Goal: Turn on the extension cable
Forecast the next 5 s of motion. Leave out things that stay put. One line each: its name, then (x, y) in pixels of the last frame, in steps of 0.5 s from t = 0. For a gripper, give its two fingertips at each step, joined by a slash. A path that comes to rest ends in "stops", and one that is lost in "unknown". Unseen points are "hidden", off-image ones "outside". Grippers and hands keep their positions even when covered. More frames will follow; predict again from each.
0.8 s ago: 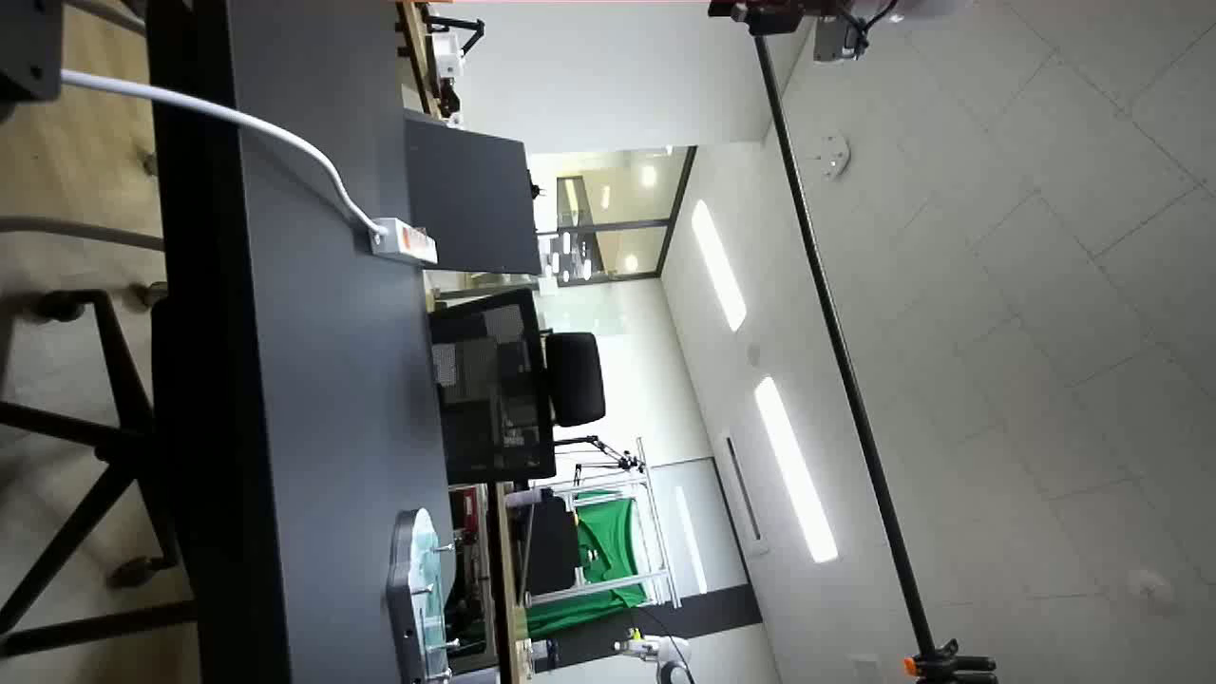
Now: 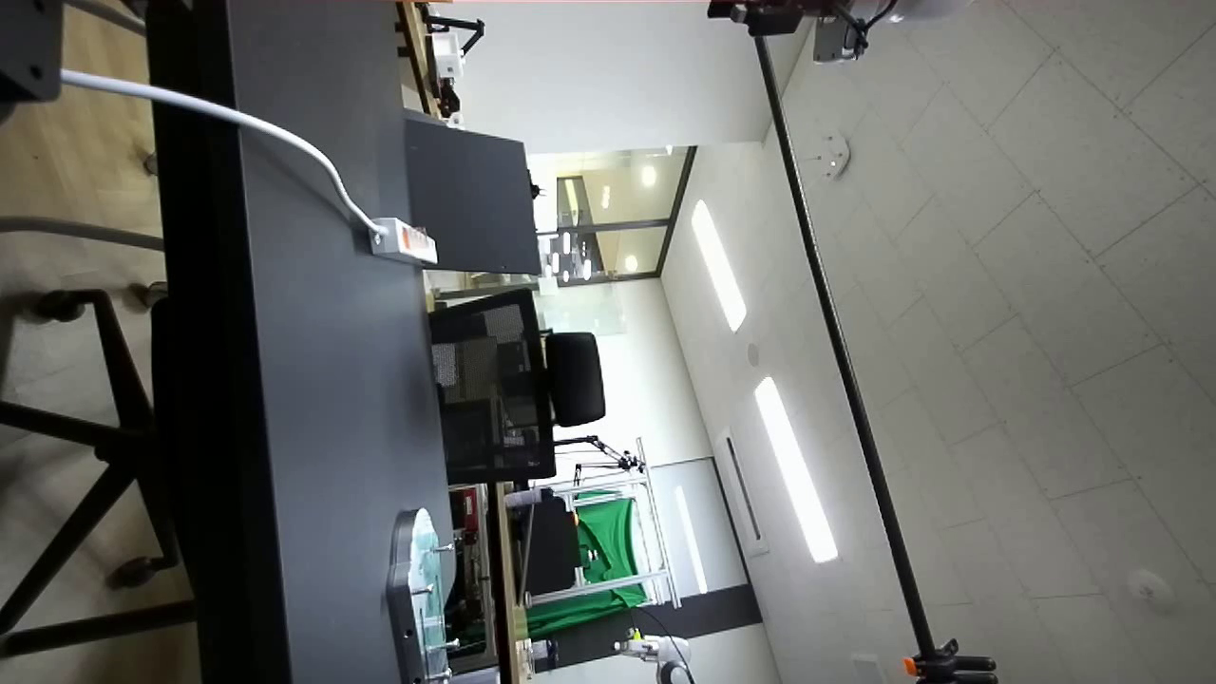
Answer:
black robot gripper: (699, 0)/(707, 10) (639, 4)/(646, 77) (593, 84)/(604, 152) (551, 163)/(566, 222) (542, 167)/(557, 224) (494, 196)/(505, 234) (459, 222)/(465, 242) (431, 243)/(432, 249) (426, 241)/(428, 247) (420, 235)/(422, 242) (414, 232)/(416, 239)

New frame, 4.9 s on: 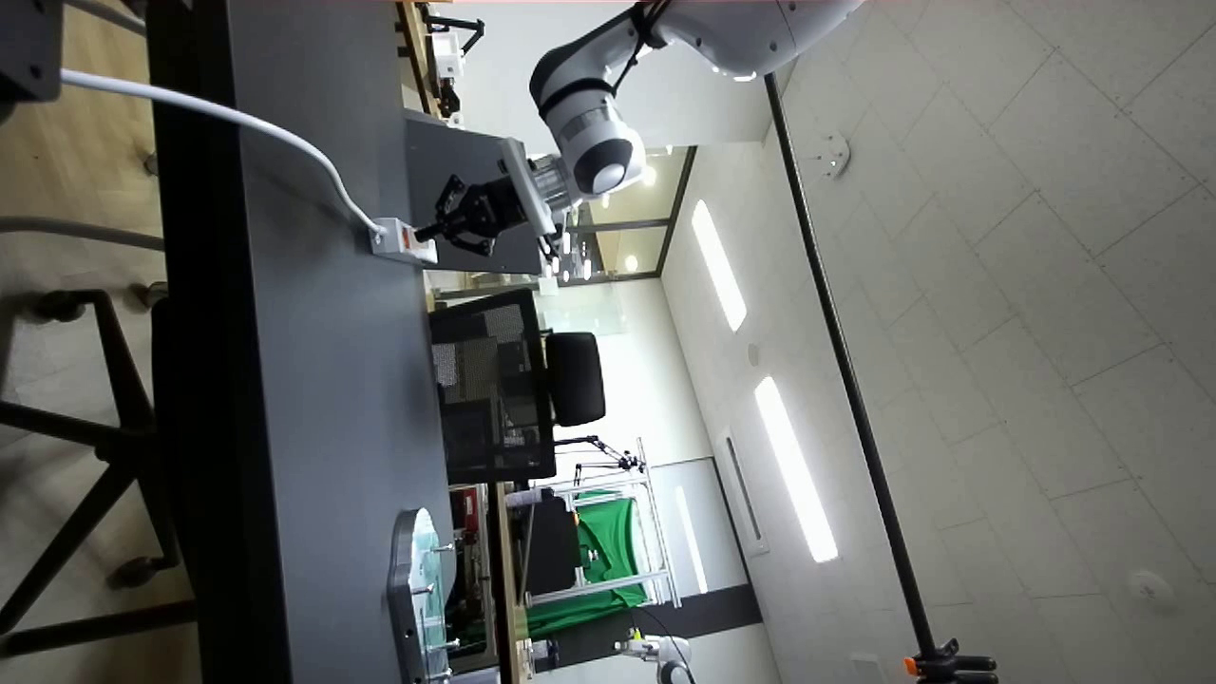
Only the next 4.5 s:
white power strip: (403, 241) (403, 241) (403, 241) (403, 241) (403, 241) (403, 240) (398, 227) (385, 190) stops
black robot gripper: (414, 232)/(416, 239) (412, 232)/(414, 238) (409, 232)/(411, 238) (407, 234)/(408, 239) (404, 235)/(404, 241) (403, 236)/(402, 241) (400, 219)/(397, 224) (390, 175)/(385, 181) (421, 193)/(417, 198) (485, 206)/(482, 217)

